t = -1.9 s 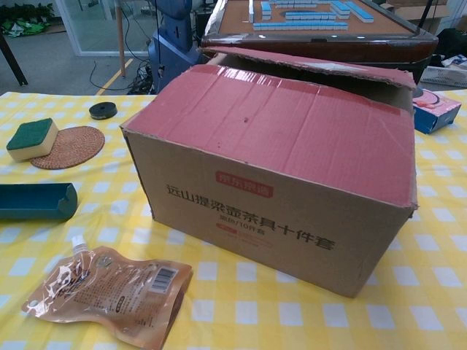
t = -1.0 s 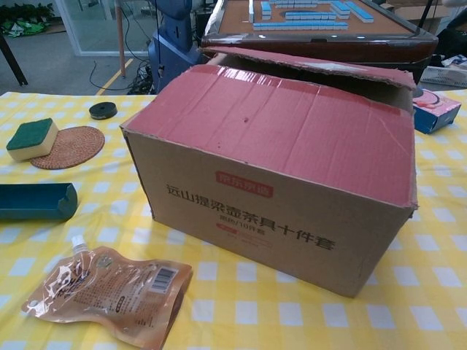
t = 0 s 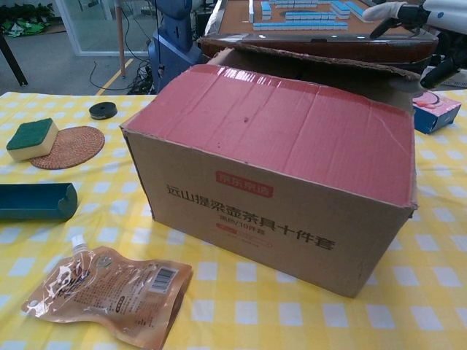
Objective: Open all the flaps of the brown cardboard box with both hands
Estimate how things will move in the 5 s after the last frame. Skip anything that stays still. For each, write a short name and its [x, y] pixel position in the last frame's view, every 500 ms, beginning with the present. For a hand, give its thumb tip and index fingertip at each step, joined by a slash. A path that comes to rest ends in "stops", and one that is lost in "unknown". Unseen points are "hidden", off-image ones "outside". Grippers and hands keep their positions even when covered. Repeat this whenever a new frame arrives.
right robot hand: [393, 84]/[363, 15] [395, 33]/[374, 3] [405, 7]/[396, 0] [424, 12]/[431, 0] [466, 58]/[434, 16] [466, 73]/[407, 52] [458, 73]/[392, 96] [437, 68]/[380, 102] [442, 46]/[382, 80] [451, 11]/[392, 35] outside

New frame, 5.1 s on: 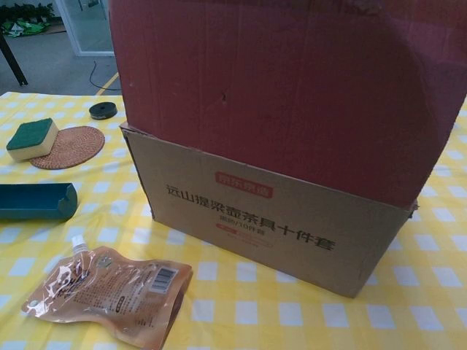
brown cardboard box: [271, 166] [271, 166] [265, 182] stops
left robot hand: outside outside outside outside [0, 113]/[31, 67] [89, 131]/[134, 91] [175, 127]/[219, 84] [249, 128]/[281, 87] [295, 139]/[297, 115] [277, 151]/[272, 129] [265, 158]/[260, 132]
right robot hand: outside [466, 29]/[383, 39] [466, 38]/[392, 51] [466, 47]/[438, 45] outside outside outside outside outside outside outside

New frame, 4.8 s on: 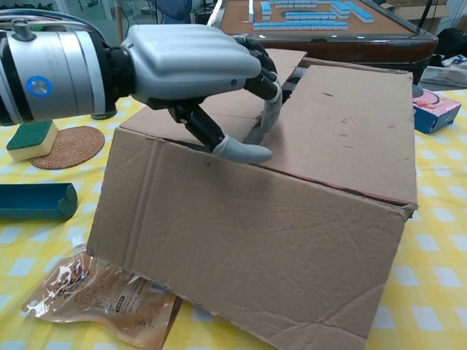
brown cardboard box: [264, 185] [264, 185] [259, 183] [250, 178] [246, 175] stops
left robot hand: [271, 155]/[263, 131] [258, 162]/[254, 133] [251, 129]/[245, 102] [230, 84]/[223, 63] [196, 39]/[189, 25] [162, 17]/[150, 4] [138, 3]/[125, 0] [103, 5]/[95, 0] [62, 18]/[58, 0] [27, 33]/[20, 0] [16, 37]/[7, 0]
right robot hand: outside outside outside outside outside outside outside outside [393, 8]/[333, 36] [312, 32]/[271, 70] [288, 49]/[257, 85]

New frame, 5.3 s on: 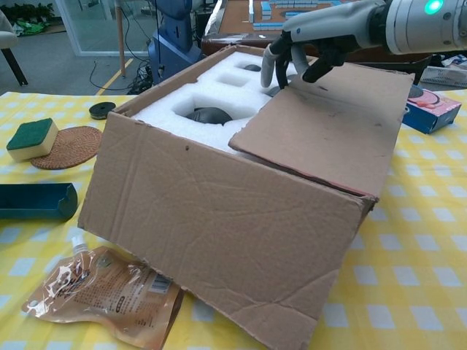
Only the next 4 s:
brown cardboard box: [245, 178] [247, 178] [247, 178] [247, 178] [250, 178] [256, 179] stops
left robot hand: [17, 39]/[7, 0] [20, 37]/[9, 0] [22, 31]/[11, 0] [24, 26]/[11, 0] [22, 21]/[10, 0] [17, 21]/[5, 0] [11, 23]/[0, 0] outside outside
right robot hand: [296, 48]/[266, 85] [307, 24]/[271, 64] [323, 0]/[280, 39] outside outside outside outside outside outside

